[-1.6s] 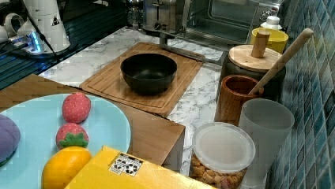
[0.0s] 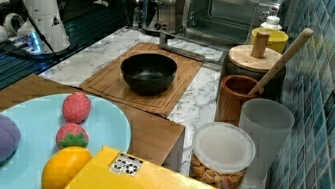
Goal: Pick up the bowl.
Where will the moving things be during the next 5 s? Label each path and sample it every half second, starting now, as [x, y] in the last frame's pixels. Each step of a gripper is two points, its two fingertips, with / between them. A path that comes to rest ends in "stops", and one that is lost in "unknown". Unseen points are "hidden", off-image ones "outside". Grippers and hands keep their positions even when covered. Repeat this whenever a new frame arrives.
black bowl: [149, 74] [149, 74] [149, 74] [149, 74] [149, 74] [149, 73] [149, 73] [150, 72] [145, 56] hidden hidden
robot gripper: [130, 27]/[147, 28] [121, 42]/[139, 42] [114, 54]/[131, 54] [111, 63]/[128, 62] [108, 71]/[126, 69] [112, 73]/[125, 72] [117, 76]/[125, 74] [121, 78]/[125, 76] [117, 62]/[120, 60] outside outside

